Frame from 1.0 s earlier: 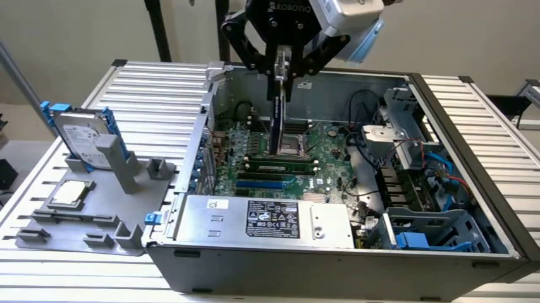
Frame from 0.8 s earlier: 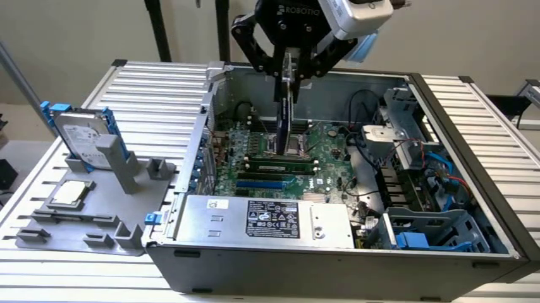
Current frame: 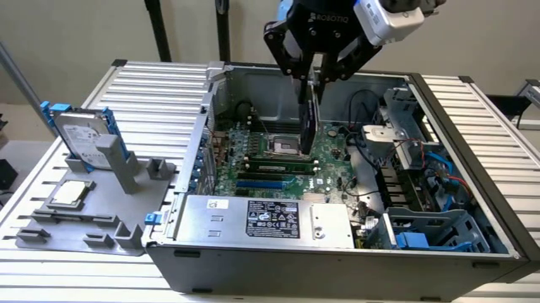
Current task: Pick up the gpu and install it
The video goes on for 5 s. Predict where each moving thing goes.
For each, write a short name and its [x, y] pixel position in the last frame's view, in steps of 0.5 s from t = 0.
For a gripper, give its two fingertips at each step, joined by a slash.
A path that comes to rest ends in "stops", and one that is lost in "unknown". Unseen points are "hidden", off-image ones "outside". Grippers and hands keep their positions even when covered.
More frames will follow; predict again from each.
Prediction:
graphics card: [309, 109] [311, 109] [314, 109] [317, 109] stops
gripper: [314, 100]/[302, 99] [324, 100]/[312, 100] [328, 101]/[316, 100] stops

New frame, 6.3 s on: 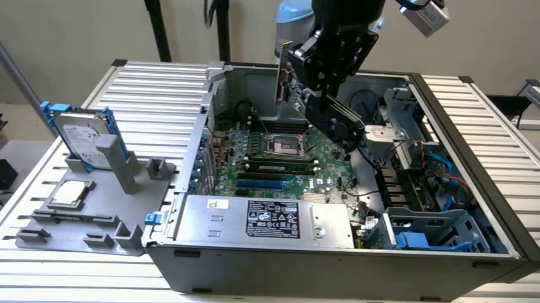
graphics card: [318, 109] [317, 109] [316, 109] [316, 109] [315, 110] [315, 110] [314, 111] [314, 112] [314, 113] [312, 115] [308, 117]
gripper: [326, 103]/[317, 107] [325, 103]/[318, 107] [325, 103]/[318, 108] [324, 103]/[319, 109] [324, 104]/[319, 110] [324, 104]/[320, 111] [323, 105]/[320, 112] [322, 106]/[321, 113] [322, 107]/[321, 114] [321, 108]/[321, 115] [316, 111]/[317, 119]

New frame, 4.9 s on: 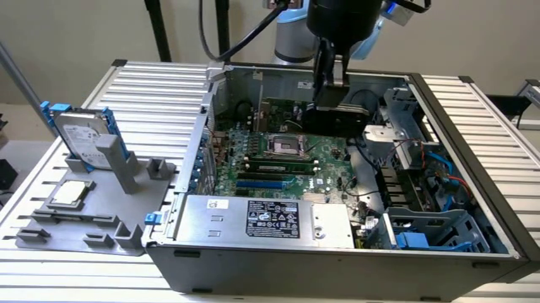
graphics card: [310, 116] [298, 120] [285, 125] [271, 130] [268, 134] [266, 138] [265, 142] [264, 146] [262, 152] [259, 156] [257, 159]
gripper: [318, 110]/[319, 118] [307, 115]/[308, 122] [292, 119]/[293, 127] [278, 124]/[278, 131] [272, 128]/[272, 135] [271, 132]/[271, 140] [271, 137]/[271, 144] [270, 140]/[270, 148] [267, 148]/[268, 156] [267, 152]/[267, 159] [265, 154]/[265, 162]

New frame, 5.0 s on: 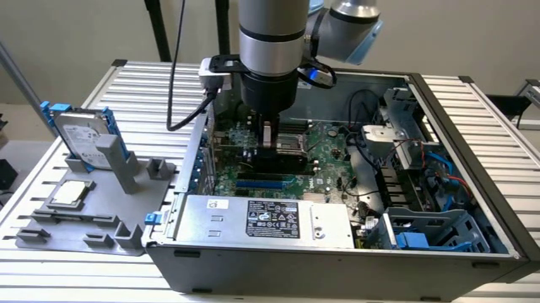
graphics card: [257, 159] [257, 161] [256, 163] [255, 164] [255, 166] stops
gripper: [265, 154]/[265, 162] [263, 157]/[263, 164] [263, 158]/[263, 166] [263, 161]/[263, 168] [263, 163]/[263, 170] stops

